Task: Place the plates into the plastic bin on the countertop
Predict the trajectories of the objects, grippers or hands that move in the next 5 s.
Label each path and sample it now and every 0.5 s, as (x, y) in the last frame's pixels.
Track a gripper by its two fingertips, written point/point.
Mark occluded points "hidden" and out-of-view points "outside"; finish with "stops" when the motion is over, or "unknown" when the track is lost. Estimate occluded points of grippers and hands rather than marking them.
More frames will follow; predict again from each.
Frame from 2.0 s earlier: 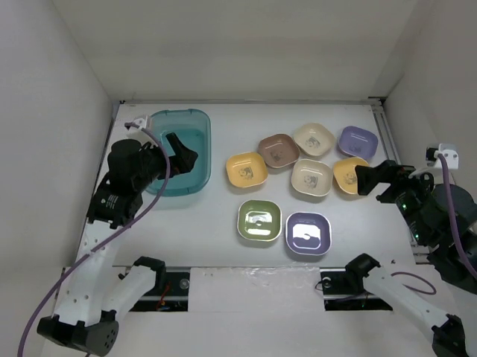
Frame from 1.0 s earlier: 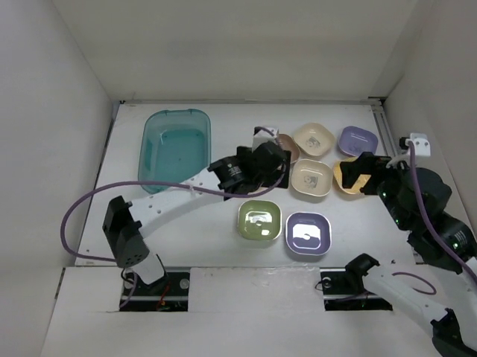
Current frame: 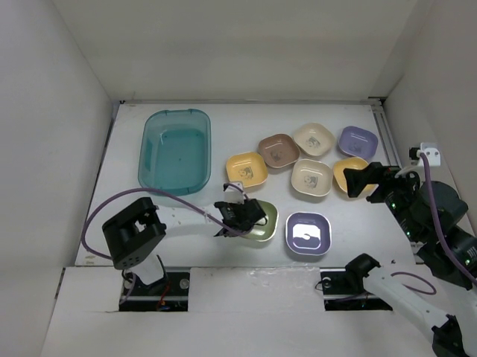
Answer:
green plate: (256, 220) (258, 211) (212, 135) (177, 132) (183, 146) (182, 147) (182, 147) (182, 147) (182, 147) hidden (182, 147)
yellow plate: (247, 170) (247, 170) (247, 170) (247, 170) (247, 170) (247, 170) (247, 170) (248, 173) (254, 189) (218, 127) (176, 133)
robot's left gripper: (230, 223)/(241, 223) (236, 215)/(237, 215) (178, 133)/(179, 132) (163, 146)/(163, 145) (161, 151)/(171, 142) (221, 145)/(247, 135) (232, 182)/(253, 174) (232, 188)/(240, 183) (234, 198)/(235, 198) (199, 143)/(200, 142) (160, 149)/(160, 148)
robot's right gripper: (346, 168)/(376, 167) (346, 168)/(377, 167) (325, 162)/(354, 159) (317, 165)/(345, 161) (319, 166)/(346, 162) (325, 167)/(353, 163) (328, 168)/(357, 165) (326, 170)/(353, 165) (322, 171)/(350, 166) (322, 171)/(349, 165) (315, 172)/(341, 166)

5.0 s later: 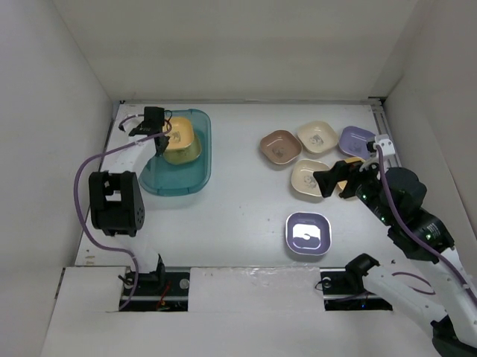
yellow plate: (175, 133) (181, 145) (181, 145) (181, 145) (181, 145) (181, 145) (181, 145) (181, 145) (181, 145) hidden hidden
brown plate: (280, 147) (280, 147) (280, 147) (280, 147) (279, 147) (238, 129) (187, 106) (181, 129) (181, 144) stops
robot's left gripper: (160, 149)/(160, 148) (160, 159)/(170, 144) (205, 138)/(228, 121) (252, 153)/(273, 143) (260, 156)/(262, 155) (236, 133)/(237, 132) (158, 144)/(158, 143) (165, 156)/(165, 155) (172, 161)/(175, 139) (242, 156)/(266, 143) (273, 223)/(293, 224)
robot's right gripper: (315, 172)/(341, 166) (313, 172)/(340, 166) (315, 169)/(342, 165) (314, 170)/(341, 166) (316, 171)/(343, 167) (317, 171)/(343, 167) (310, 171)/(335, 166) (306, 173)/(330, 167) (306, 173)/(331, 167) (315, 170)/(342, 166) (348, 167)/(376, 166)

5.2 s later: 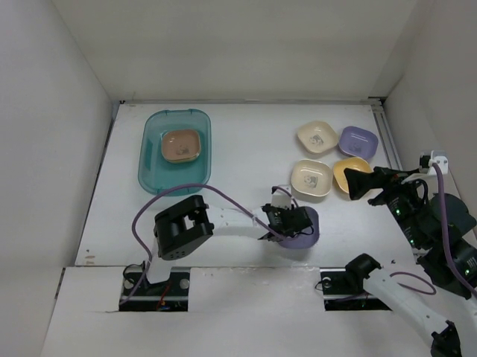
purple plate: (297, 228) (281, 224) (206, 131) (186, 127) (181, 143) (180, 144) (180, 144) (180, 144) (180, 144) (180, 144) hidden
cream plate: (312, 178) (312, 178) (312, 178) (312, 178) (312, 178) (312, 178) (311, 178) (305, 175) (271, 147) (215, 117) (198, 130)
robot's left gripper: (275, 226)/(284, 226) (260, 220)/(261, 220) (175, 133)/(176, 133) (168, 134)/(169, 134) (147, 139)/(169, 125) (267, 133)/(294, 132) (280, 179)/(301, 182) (269, 177)/(280, 177) (265, 167)/(266, 167) (174, 126)/(175, 125) (168, 143)/(169, 143)
robot's right gripper: (346, 168)/(374, 166) (345, 168)/(372, 166) (323, 168)/(349, 165) (311, 171)/(335, 165) (309, 171)/(334, 165) (331, 163)/(359, 163) (359, 166)/(387, 167) (362, 169)/(389, 168) (361, 169)/(389, 169) (354, 170)/(381, 169) (352, 169)/(379, 165)

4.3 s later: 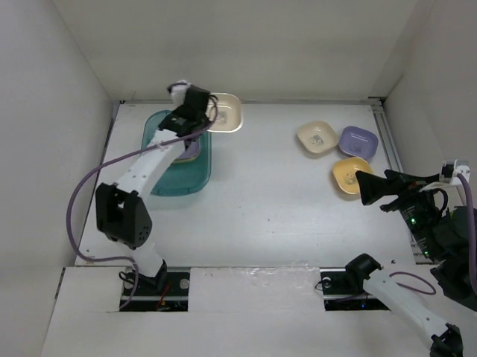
cream plate: (221, 112) (204, 125) (187, 138) (180, 143) stops
cream plate: (317, 137) (317, 137) (317, 137) (317, 137) (317, 137) (317, 137) (317, 137) (316, 138) (303, 140) (249, 177) (234, 180)
robot's left gripper: (202, 124)/(203, 124) (168, 138)/(168, 137) (153, 139)/(174, 122) (263, 119)/(287, 110) (282, 143)/(302, 133) (264, 150)/(288, 141) (209, 146)/(236, 136) (204, 157)/(231, 149) (200, 162)/(228, 154) (196, 153)/(224, 147) (202, 168)/(228, 166)
robot's right gripper: (358, 170)/(385, 169) (352, 169)/(380, 166) (349, 167)/(377, 164) (346, 166)/(373, 163) (351, 170)/(378, 167) (327, 153)/(354, 160) (296, 128)/(320, 127) (291, 150)/(308, 148) (286, 149)/(286, 149) (245, 189)/(245, 189) (232, 204)/(232, 204)

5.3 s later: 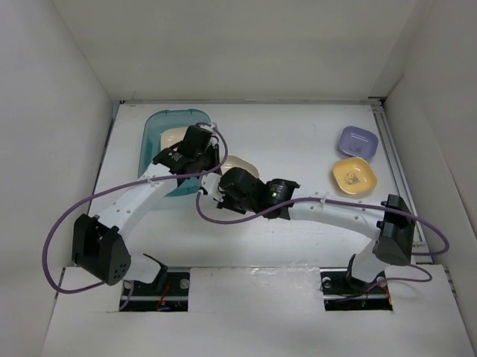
cream plate: (238, 172) (209, 148) (175, 139) (167, 136) (176, 139) (180, 142) stops
yellow plate: (353, 176) (353, 176) (353, 176) (353, 176) (353, 176) (353, 176) (353, 176) (353, 176) (348, 175) (327, 176) (275, 147)
robot's left gripper: (215, 174)/(219, 174) (197, 156)/(199, 155) (149, 145)/(150, 144) (153, 141)/(154, 140) (150, 144)/(168, 130) (155, 117)/(177, 107) (199, 138)/(224, 133) (195, 137)/(221, 132) (189, 136)/(216, 130) (191, 137)/(217, 132) (215, 144)/(238, 141)
robot's right gripper: (231, 197)/(231, 197) (237, 201)/(250, 175) (257, 195)/(278, 174) (256, 193)/(279, 172) (257, 192)/(280, 172) (345, 155)/(369, 169) (361, 180)/(377, 200) (358, 183)/(372, 200) (362, 190)/(367, 195) (354, 188)/(354, 188) (297, 141)/(297, 141)

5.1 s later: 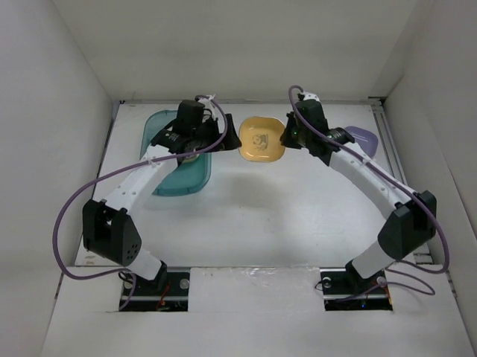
yellow plate: (262, 138) (248, 145) (199, 122) (181, 125) (180, 141) stops
purple plate: (358, 142) (358, 142) (358, 142) (358, 142) (358, 142) (358, 142) (356, 142) (327, 140) (252, 139) (233, 130) (189, 124)
robot's left gripper: (217, 146)/(240, 144) (226, 147)/(227, 146) (184, 129)/(185, 129) (160, 131)/(161, 130) (141, 124)/(165, 112) (143, 118)/(165, 104) (142, 120)/(165, 106) (208, 136)/(234, 131) (224, 146)/(244, 142) (223, 138)/(225, 137) (170, 128)/(171, 128)
robot's right gripper: (284, 138)/(284, 138) (266, 143)/(266, 143) (265, 136)/(286, 138) (287, 148)/(307, 152) (311, 141)/(332, 150) (368, 141)/(386, 159) (368, 156)/(374, 161) (343, 149)/(343, 149) (272, 144)/(272, 144) (260, 137)/(285, 144) (285, 148)/(310, 155)

